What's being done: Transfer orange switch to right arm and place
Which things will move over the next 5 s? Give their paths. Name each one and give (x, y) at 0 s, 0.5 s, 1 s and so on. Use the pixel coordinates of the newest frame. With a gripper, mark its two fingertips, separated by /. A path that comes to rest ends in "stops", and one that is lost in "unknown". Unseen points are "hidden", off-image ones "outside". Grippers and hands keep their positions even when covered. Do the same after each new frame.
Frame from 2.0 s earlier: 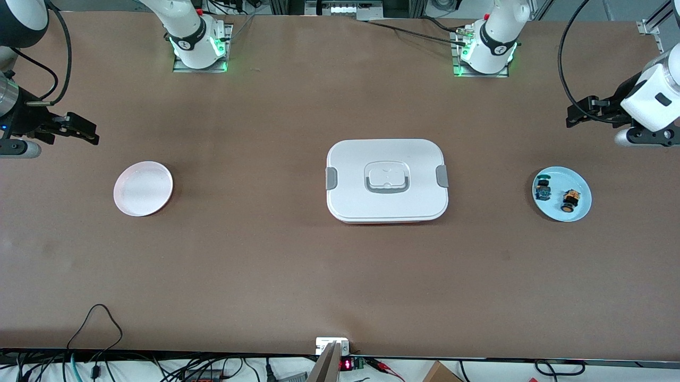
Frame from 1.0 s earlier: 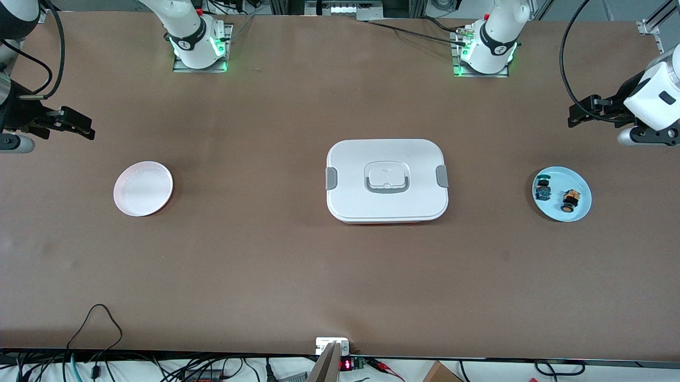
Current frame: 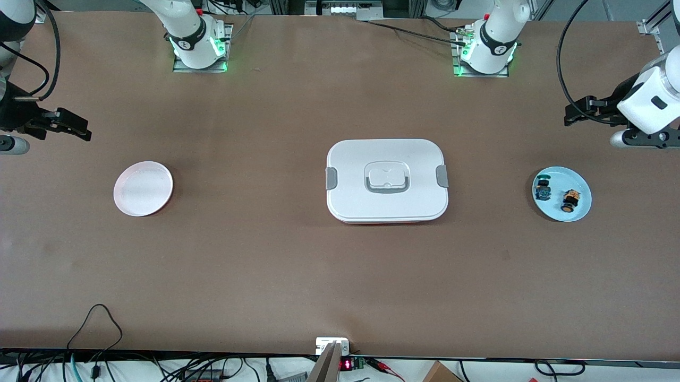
robot's left gripper: (566, 122)/(608, 123) (564, 119)/(606, 120) (559, 120)/(600, 121) (555, 123)/(594, 129) (560, 125)/(596, 138) (557, 127)/(587, 146) (567, 143)/(584, 171) (575, 165)/(577, 195) (588, 186)/(580, 211) (582, 194)/(574, 217) (581, 194)/(572, 218)

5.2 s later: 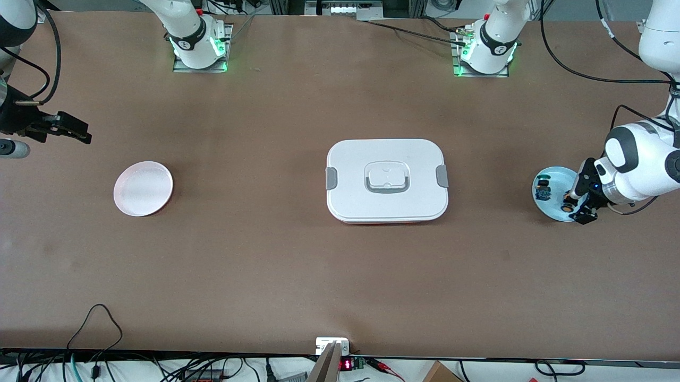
orange and black switch: (571, 201) (571, 201) (569, 202) (569, 204) (586, 207) (537, 198) (459, 186) (368, 167) (270, 146) (218, 112) (219, 114)
robot's left gripper: (580, 193)/(572, 217) (575, 191)/(567, 215) (571, 196)/(565, 212) (569, 197)/(563, 213) (590, 200)/(583, 219) (535, 188)/(530, 208) (465, 171)/(458, 196) (371, 154)/(363, 183) (267, 132)/(266, 163) (213, 95)/(216, 127) (214, 98)/(217, 130)
robot's right gripper: (46, 140)/(87, 141) (46, 141)/(87, 143) (42, 141)/(83, 143) (41, 141)/(81, 144) (40, 142)/(80, 145) (42, 144)/(82, 146) (40, 145)/(79, 148) (87, 138)/(116, 137) (129, 131)/(145, 125) (175, 136)/(173, 133) (182, 123)/(171, 129)

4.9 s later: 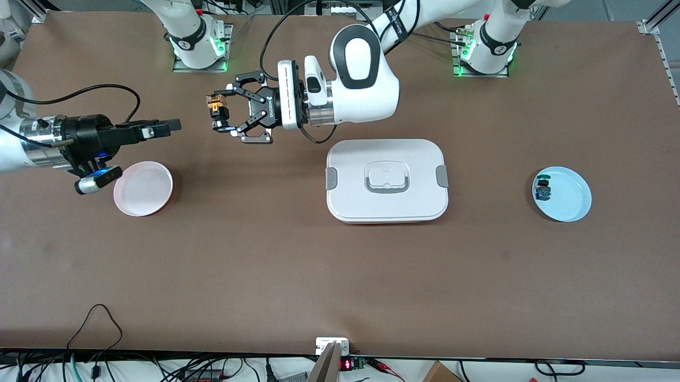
orange and black switch: (219, 114) (219, 115) (219, 115) (219, 115) (219, 115) (219, 115) (219, 115) (219, 115) (219, 116) (219, 118) (206, 124)
robot's left gripper: (214, 97)/(217, 130) (214, 99)/(218, 131) (214, 99)/(218, 132) (214, 100)/(218, 132) (215, 100)/(218, 133) (215, 100)/(218, 133) (214, 100)/(217, 132) (214, 99)/(218, 133) (219, 98)/(224, 141) (243, 126)/(251, 173) (353, 173)/(355, 222)
robot's right gripper: (180, 126)/(169, 131) (190, 116)/(179, 124) (202, 114)/(192, 120) (213, 112)/(203, 118) (221, 114)/(211, 119) (225, 110)/(217, 114) (227, 110)/(223, 111) (228, 110)/(223, 111) (227, 110)/(223, 111) (228, 113)/(223, 114) (218, 126)/(216, 124)

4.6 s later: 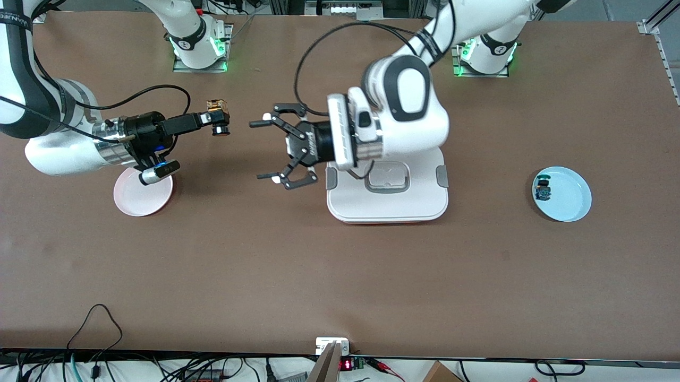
orange and black switch: (219, 118) (205, 125) (188, 133) (161, 143) (133, 157) (133, 169) (135, 174) (138, 176) (140, 179) (142, 184) (143, 184)
robot's left gripper: (250, 129)/(257, 177) (370, 180)/(372, 227) (490, 201)/(491, 239) (552, 217)/(556, 256) (608, 218)/(625, 259) (599, 169)/(639, 194) (558, 148)/(601, 156) stops
robot's right gripper: (228, 114)/(223, 114) (215, 127)/(212, 125) (194, 132)/(197, 126) (156, 146)/(164, 137) (127, 166)/(135, 155) (127, 179)/(133, 167) (127, 183)/(132, 171) (132, 186)/(137, 174) (133, 189)/(137, 177) (136, 193)/(140, 182) (138, 193)/(142, 182)

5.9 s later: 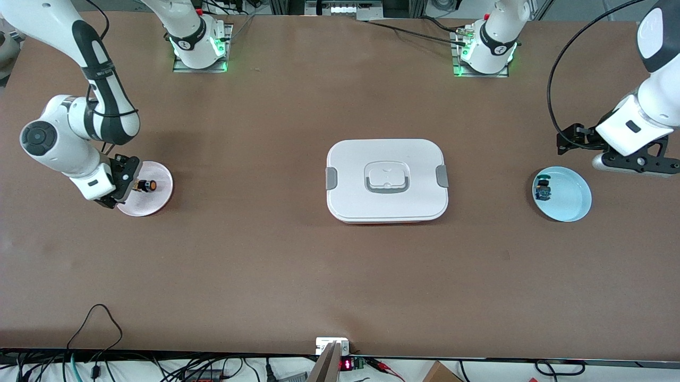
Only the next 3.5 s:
robot's left gripper: (560, 151)/(602, 156) (573, 149)/(616, 152) (574, 147)/(618, 151) (573, 147)/(617, 151) (569, 147)/(613, 151) (556, 146)/(600, 152) (570, 147)/(614, 152) (571, 148)/(614, 152)
robot's right gripper: (121, 202)/(133, 177) (109, 205)/(127, 179) (100, 191)/(128, 173) (91, 157)/(122, 153) (74, 143)/(111, 143) (57, 151)/(97, 152) (60, 155)/(99, 156) (50, 152)/(91, 153)

